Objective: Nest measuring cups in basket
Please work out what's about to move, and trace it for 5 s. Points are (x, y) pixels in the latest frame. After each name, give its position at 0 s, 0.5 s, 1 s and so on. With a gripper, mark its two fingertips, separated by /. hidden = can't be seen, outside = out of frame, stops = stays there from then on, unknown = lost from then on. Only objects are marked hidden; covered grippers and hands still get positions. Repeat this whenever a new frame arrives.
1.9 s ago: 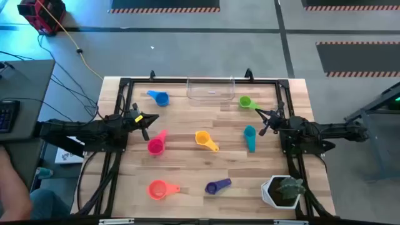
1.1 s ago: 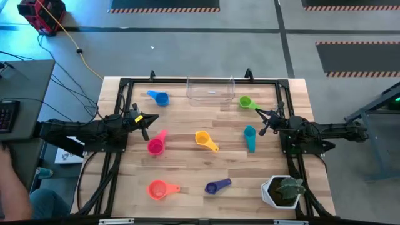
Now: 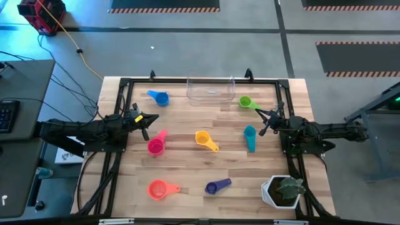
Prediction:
robot's right gripper: (255, 109)/(255, 109) (255, 109)/(255, 109) (255, 109)/(255, 109) (255, 109)/(255, 109) (255, 109)/(255, 109) (255, 109)/(255, 109) (255, 109)/(255, 109) (250, 118)/(250, 118) (248, 126)/(248, 126) stops

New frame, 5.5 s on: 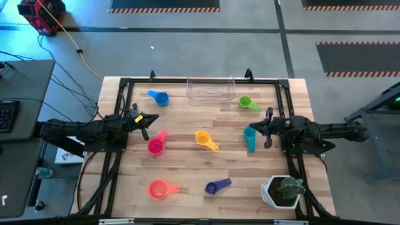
robot's right gripper: (249, 124)/(249, 124) (253, 118)/(253, 118) (257, 118)/(257, 118) (249, 107)/(249, 107) (234, 109)/(236, 104) (218, 116)/(219, 112) (210, 121)/(212, 118) (204, 129)/(206, 125) (205, 133)/(206, 130) stops

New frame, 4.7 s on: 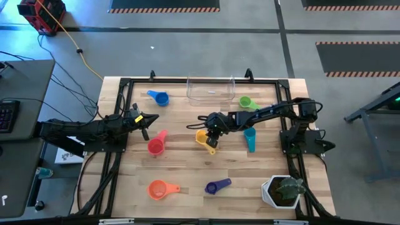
yellow measuring cup: (204, 141) (207, 141) (208, 136) (210, 132) (211, 129) stops
robot's left gripper: (159, 116)/(159, 116) (159, 116)/(159, 116) (159, 116)/(159, 116) (158, 115)/(158, 115) (158, 114)/(158, 115) (156, 109)/(157, 112) (155, 109)/(156, 112) (151, 111)/(152, 114) (152, 124)/(153, 127) (149, 130)/(151, 132) (149, 135)/(151, 137)
robot's right gripper: (206, 135)/(207, 132) (206, 134)/(207, 133) (205, 127)/(205, 127) (208, 121)/(208, 121) (208, 122)/(209, 121) (208, 123)/(209, 119) (206, 121)/(207, 117) (203, 123)/(204, 119) (201, 129)/(202, 125) (201, 131)/(203, 127) (203, 132)/(204, 127)

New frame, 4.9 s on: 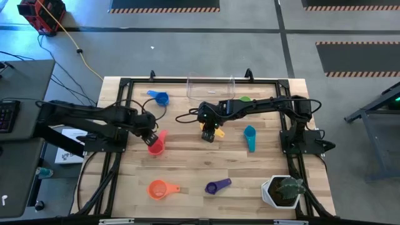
pink measuring cup: (157, 144) (157, 144) (157, 144) (158, 144) (159, 149) (161, 155) (162, 177) (161, 184) (161, 188) stops
robot's left gripper: (149, 133)/(151, 136) (149, 137)/(151, 139) (149, 139)/(151, 142) (150, 142)/(152, 144) (151, 143)/(151, 143) (155, 151)/(155, 151) (160, 169)/(160, 169) (159, 177)/(159, 178) (157, 181)/(157, 181) (158, 179)/(157, 181) (158, 175)/(158, 177)

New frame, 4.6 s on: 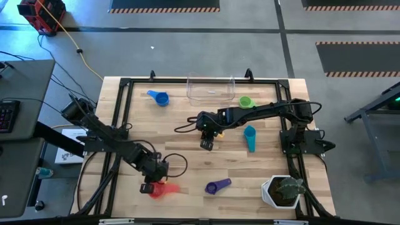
robot's left gripper: (159, 178)/(158, 181) (157, 171)/(157, 174) (157, 132)/(158, 134) (159, 107)/(160, 109) (161, 93)/(161, 95) (161, 85)/(161, 87) (159, 90)/(159, 92) (158, 90)/(158, 90) (157, 87)/(157, 88) (162, 89)/(163, 92) (162, 90)/(162, 93)

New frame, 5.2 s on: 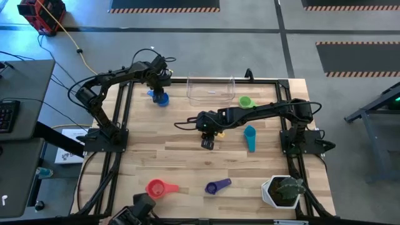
blue measuring cup: (159, 98) (159, 98) (159, 98) (159, 98) (159, 98) (159, 98) (159, 98) (159, 99) (159, 107) (159, 129) (164, 150)
robot's left gripper: (162, 91)/(162, 93) (162, 91)/(162, 94) (163, 91)/(163, 93) (162, 91)/(163, 93) (163, 91)/(163, 94) (163, 91)/(163, 93) (161, 93)/(161, 95) (161, 95)/(161, 95) (160, 100)/(160, 100) (160, 125)/(160, 125) (163, 145)/(163, 145)
robot's right gripper: (201, 137)/(202, 133) (201, 137)/(202, 133) (201, 137)/(202, 133) (201, 137)/(202, 133) (201, 137)/(202, 133) (201, 137)/(202, 133) (201, 137)/(202, 133) (201, 137)/(202, 133) (201, 137)/(202, 133) (201, 142)/(202, 138) (201, 156)/(202, 151)

